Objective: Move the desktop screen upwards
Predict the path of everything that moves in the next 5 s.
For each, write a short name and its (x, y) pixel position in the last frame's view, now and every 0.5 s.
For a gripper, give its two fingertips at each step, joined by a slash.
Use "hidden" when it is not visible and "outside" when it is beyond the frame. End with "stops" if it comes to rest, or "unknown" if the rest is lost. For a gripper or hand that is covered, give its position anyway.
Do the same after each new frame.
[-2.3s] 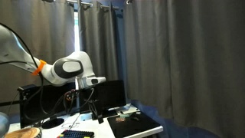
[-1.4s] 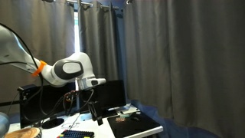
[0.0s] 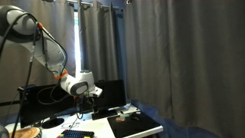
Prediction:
gripper: (96, 114)/(93, 107) (97, 113)/(94, 106) (99, 113)/(96, 106) (100, 113)/(97, 106) (101, 112)/(99, 108) (103, 111)/(103, 110) (105, 110)/(105, 110) (104, 113)/(104, 113) (103, 112)/(103, 112) stops

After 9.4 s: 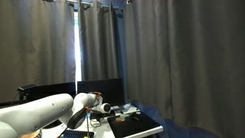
gripper: (99, 109)/(99, 109) (99, 108)/(99, 108) (99, 108)/(99, 108) (99, 108)/(99, 108) (99, 108)/(99, 108) (99, 108)/(99, 107) (98, 107)/(98, 107) (99, 107)/(99, 107) (99, 107)/(99, 107) (101, 105)/(101, 105) (103, 102)/(103, 102)

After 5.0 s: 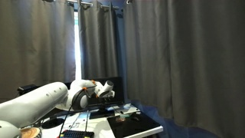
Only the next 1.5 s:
gripper: (103, 102)/(103, 102) (108, 101)/(108, 101) (114, 105)/(113, 104) (117, 113)/(114, 110)

